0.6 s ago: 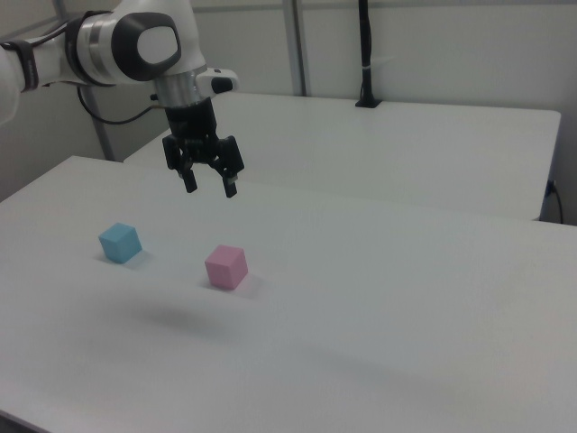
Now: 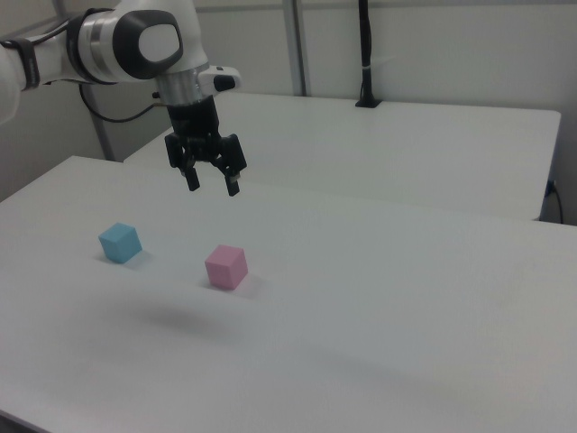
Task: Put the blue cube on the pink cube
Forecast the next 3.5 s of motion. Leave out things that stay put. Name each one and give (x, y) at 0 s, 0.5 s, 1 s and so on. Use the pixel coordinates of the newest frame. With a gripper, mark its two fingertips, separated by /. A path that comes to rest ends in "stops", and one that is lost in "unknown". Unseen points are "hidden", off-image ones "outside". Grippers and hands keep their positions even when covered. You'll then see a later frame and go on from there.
blue cube: (120, 243) (120, 243) (120, 243) (134, 223) (152, 198) (171, 172) (197, 207) (214, 229)
gripper: (235, 194)/(199, 190) (188, 189)/(151, 186) (126, 210)/(94, 206) (124, 245)/(95, 242) (125, 239)/(109, 235) (178, 176)/(159, 173) (222, 206)/(200, 204) (224, 239)/(202, 237)

